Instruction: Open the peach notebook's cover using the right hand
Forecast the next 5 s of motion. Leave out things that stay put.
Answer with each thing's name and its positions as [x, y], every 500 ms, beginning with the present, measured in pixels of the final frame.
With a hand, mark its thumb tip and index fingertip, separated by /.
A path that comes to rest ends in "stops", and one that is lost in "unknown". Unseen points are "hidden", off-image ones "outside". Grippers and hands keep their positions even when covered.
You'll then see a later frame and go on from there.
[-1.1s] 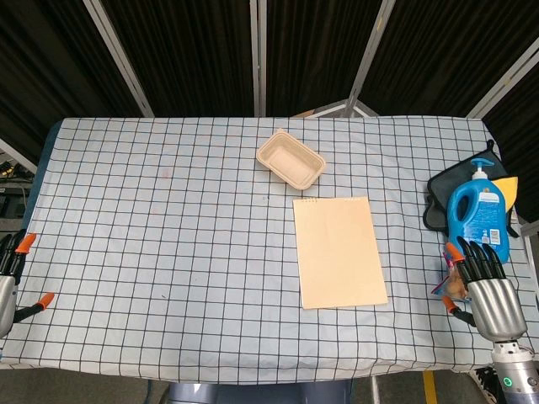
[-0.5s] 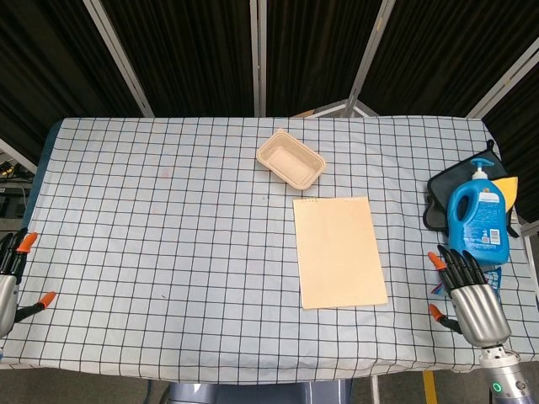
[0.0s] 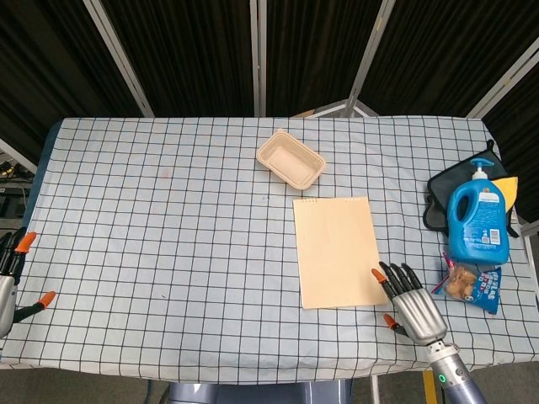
peach spiral notebook: [339, 252] [339, 252] [339, 252] [338, 251] [335, 247] [329, 242] [325, 242] [338, 277] [349, 306] [355, 289] [371, 255]
left robot hand: [55, 292]/[35, 232] [53, 292]/[33, 232] [53, 292]/[32, 233] [52, 292]/[31, 232] [52, 292]/[31, 233] [52, 291]/[29, 231] [51, 290]/[28, 231] [50, 290]/[27, 231] [49, 290]/[25, 231] [44, 284]/[19, 224] [46, 279]/[24, 219]
right robot hand: [385, 315]/[372, 269] [386, 308]/[374, 264] [384, 305]/[373, 263] [380, 303]/[369, 263] [373, 298]/[362, 259] [361, 290]/[347, 251] [350, 286]/[337, 256] [356, 294]/[349, 276] [372, 311]/[364, 293] [392, 244]/[389, 227] [419, 187]/[419, 172]

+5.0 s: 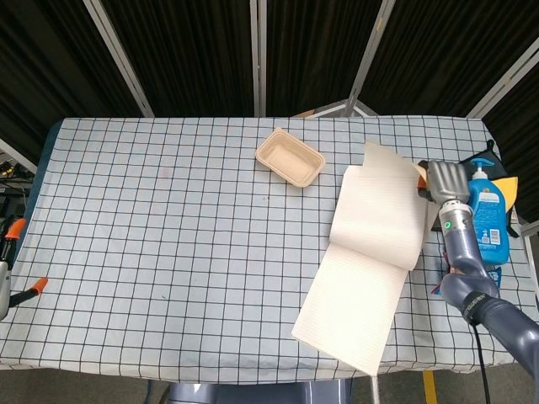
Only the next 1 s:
right robot hand: [419, 187]/[419, 172] [422, 184]/[426, 142] [423, 200]/[430, 150]

